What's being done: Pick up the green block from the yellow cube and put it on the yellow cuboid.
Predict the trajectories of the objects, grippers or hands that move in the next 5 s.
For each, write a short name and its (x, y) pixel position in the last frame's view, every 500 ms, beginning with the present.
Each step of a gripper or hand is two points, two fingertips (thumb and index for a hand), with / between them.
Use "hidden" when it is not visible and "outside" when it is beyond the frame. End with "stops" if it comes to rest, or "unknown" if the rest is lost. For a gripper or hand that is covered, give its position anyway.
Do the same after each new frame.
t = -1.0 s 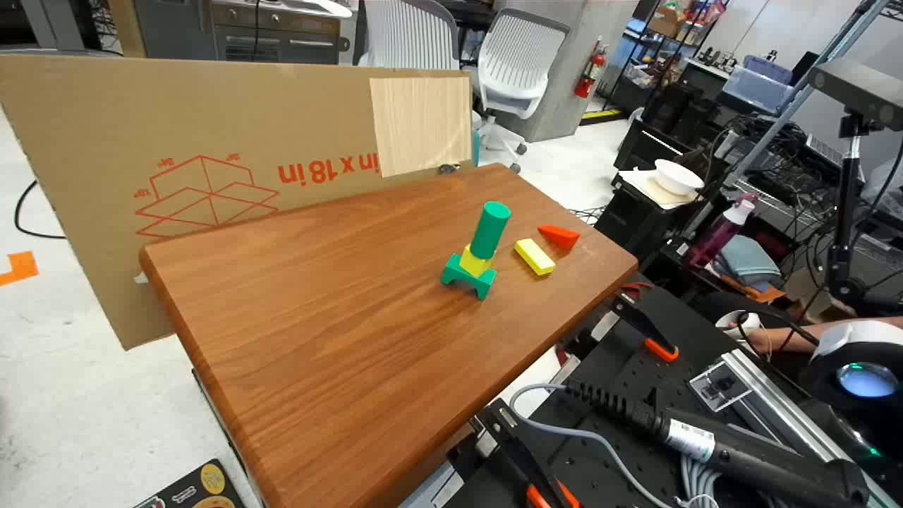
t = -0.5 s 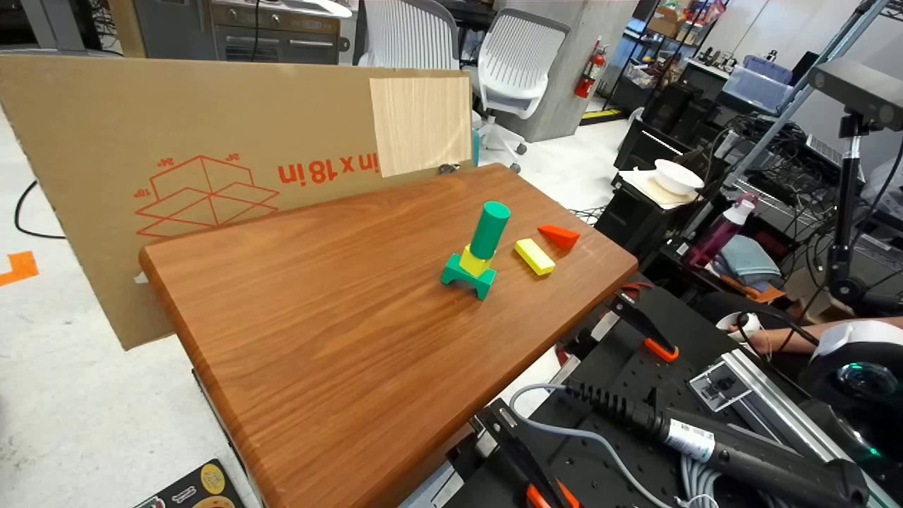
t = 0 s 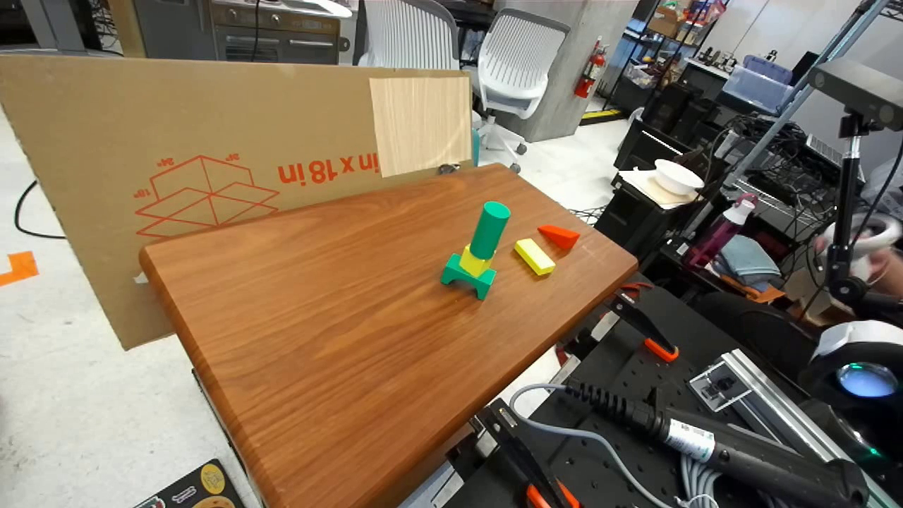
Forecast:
operator's hand: (838, 237)/(815, 244) outside outside outside outside (859, 143)/(818, 157) (842, 152)/(806, 158) (820, 164)/(792, 159) (827, 166)/(795, 161) (846, 164)/(810, 159) (832, 169)/(801, 165)
gripper: outside outside outside outside (722, 74)/(695, 94) (610, 148)/(584, 168) (551, 157)/(519, 173) (509, 183)/(472, 199) (505, 199)/(466, 215) (515, 208)/(471, 222) (514, 209)/(476, 220)

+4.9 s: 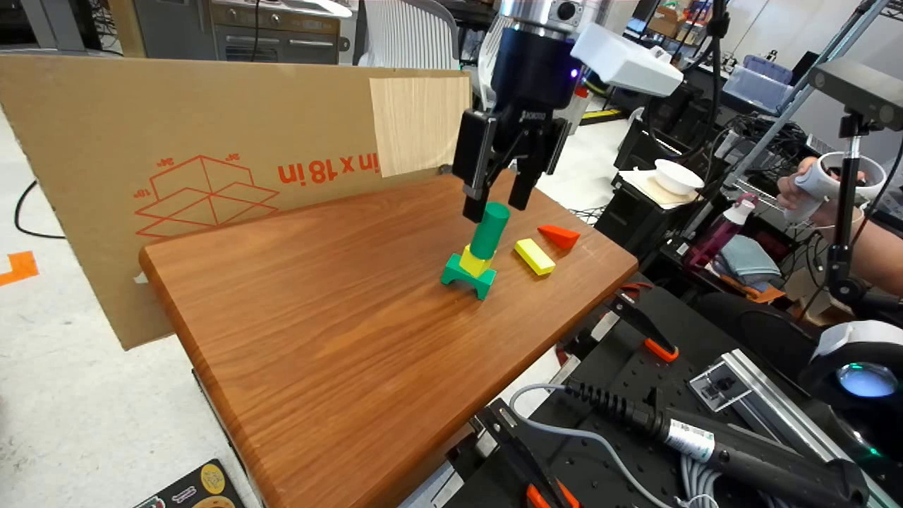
green cylinder block: (490, 230) (493, 228) (494, 225) (499, 214) (540, 209) (577, 231) (583, 253) (569, 241) (549, 234) (544, 233) (539, 231)
operator's hand: (831, 169)/(800, 165) (838, 168)/(804, 162) (850, 158)/(817, 150) (850, 150)/(816, 143) (827, 157)/(797, 151) (806, 184)/(776, 188) (807, 174)/(779, 169) (794, 175)/(763, 173) (773, 178)/(744, 181) (837, 159)/(813, 170) (893, 143)/(873, 161)
gripper: (516, 207)/(474, 219) (507, 215)/(489, 221) (507, 215)/(489, 220) (510, 202)/(492, 207) (553, 200)/(536, 202) (592, 222)/(576, 223) (595, 244)/(578, 246) (582, 232)/(566, 234) (562, 226)/(545, 227) (552, 221)/(528, 224) (569, 198)/(524, 201)

